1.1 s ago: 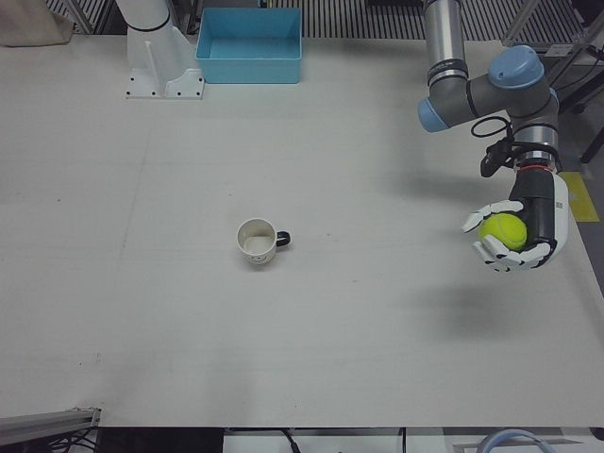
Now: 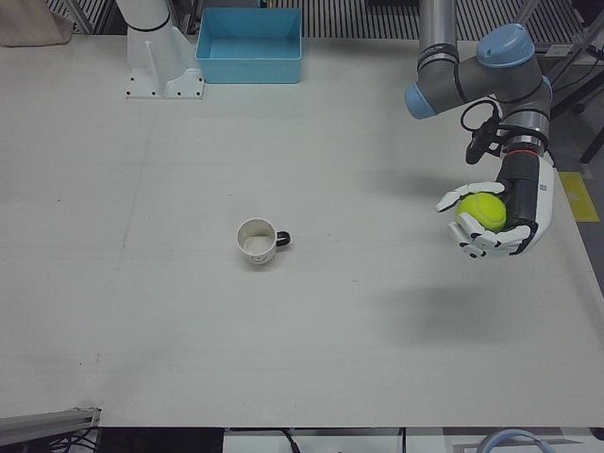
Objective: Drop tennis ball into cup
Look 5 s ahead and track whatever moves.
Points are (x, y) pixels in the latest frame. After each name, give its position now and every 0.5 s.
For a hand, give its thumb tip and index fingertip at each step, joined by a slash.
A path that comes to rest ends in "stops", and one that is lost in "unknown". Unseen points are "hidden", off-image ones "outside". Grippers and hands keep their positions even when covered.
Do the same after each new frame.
yellow tennis ball: (481, 213) (466, 207) (451, 201) (402, 190) (337, 171) (291, 165) (277, 182) (263, 198) (255, 211) (254, 221) (253, 230)
white robot hand: (437, 210)/(459, 216) (421, 204)/(442, 209) (405, 199)/(425, 202) (360, 188)/(374, 191) (305, 166)/(309, 172) (267, 158)/(266, 167) (255, 174)/(253, 183) (243, 189)/(240, 199) (237, 197)/(232, 216) (235, 199)/(227, 234) (234, 200)/(222, 252)

